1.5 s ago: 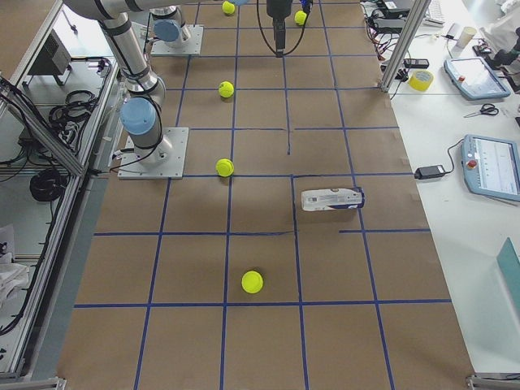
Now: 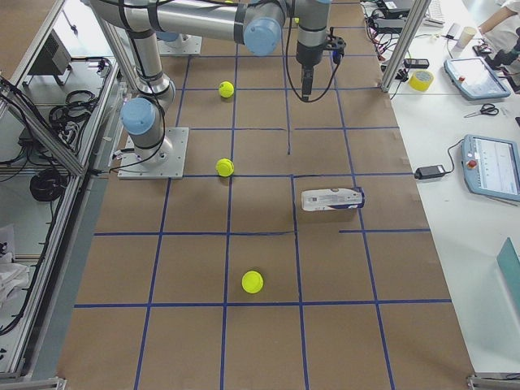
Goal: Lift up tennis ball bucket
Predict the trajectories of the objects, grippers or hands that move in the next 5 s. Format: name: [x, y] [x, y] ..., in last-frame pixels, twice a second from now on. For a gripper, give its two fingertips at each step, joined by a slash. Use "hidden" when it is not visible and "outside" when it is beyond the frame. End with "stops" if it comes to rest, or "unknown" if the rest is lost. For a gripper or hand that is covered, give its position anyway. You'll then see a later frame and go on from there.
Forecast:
white tennis ball can: [332, 199] [332, 199] [332, 199] [332, 199] [332, 199] [332, 199] [332, 199] [332, 199] [332, 196] [332, 174] [330, 134]
robot's right gripper: [305, 82]/[305, 100] [328, 139]/[330, 159] [334, 172]/[339, 193] [331, 184]/[337, 205] [331, 189]/[337, 210] [331, 191]/[336, 212] [330, 192]/[334, 212] [328, 192]/[332, 212] [328, 195]/[331, 209] [328, 174]/[332, 186] [328, 134]/[333, 142]

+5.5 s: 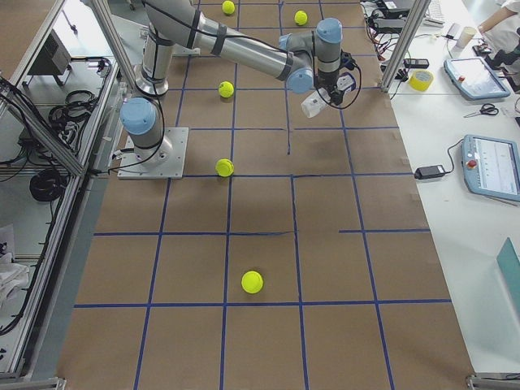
white tennis ball can: [328, 95] [314, 86] [300, 76] [290, 69] stops
robot's left gripper: outside outside outside outside outside outside outside outside outside [284, 1]/[286, 6] [297, 21]/[300, 22]
robot's right gripper: [324, 99]/[331, 105] [312, 79]/[321, 82] [296, 74]/[305, 74] [285, 70]/[295, 70] [285, 73]/[295, 72] [285, 73]/[298, 72] [280, 71]/[298, 69] [282, 64]/[299, 62] [287, 56]/[307, 56] [295, 53]/[315, 57] [291, 54]/[306, 65]

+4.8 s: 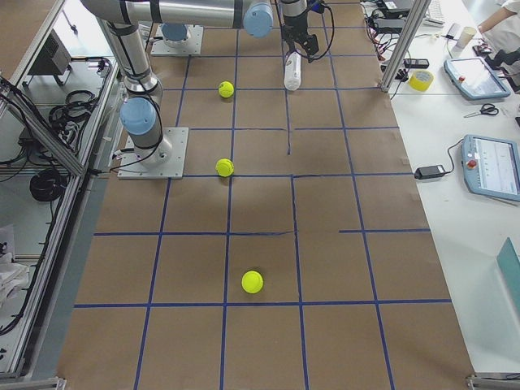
white tennis ball can: [292, 71] [292, 71] [292, 71] [292, 71] [292, 71] [296, 66] [301, 59] [306, 49] [311, 38] [314, 36] [315, 41]
robot's left gripper: [291, 14]/[294, 16] [302, 32]/[305, 30] [303, 46]/[306, 43] [297, 55]/[301, 51] [294, 58]/[298, 54] [295, 59]/[297, 57] [303, 49]/[303, 49] [314, 31]/[314, 31] [317, 26]/[317, 26] [320, 33]/[320, 33] [318, 43]/[318, 43]
robot's right gripper: [294, 53]/[311, 61] [285, 50]/[297, 63] [282, 48]/[286, 64] [277, 40]/[277, 58] [277, 37]/[274, 54] [280, 38]/[277, 55] [282, 41]/[279, 57] stops

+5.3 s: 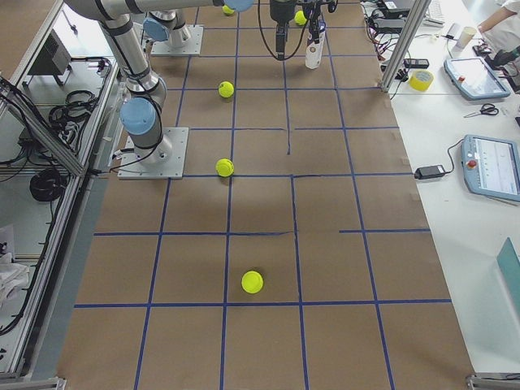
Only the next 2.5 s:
robot's left gripper: [317, 39]/[317, 43] [314, 24]/[316, 36] [312, 13]/[314, 26] outside/[312, 6] outside outside

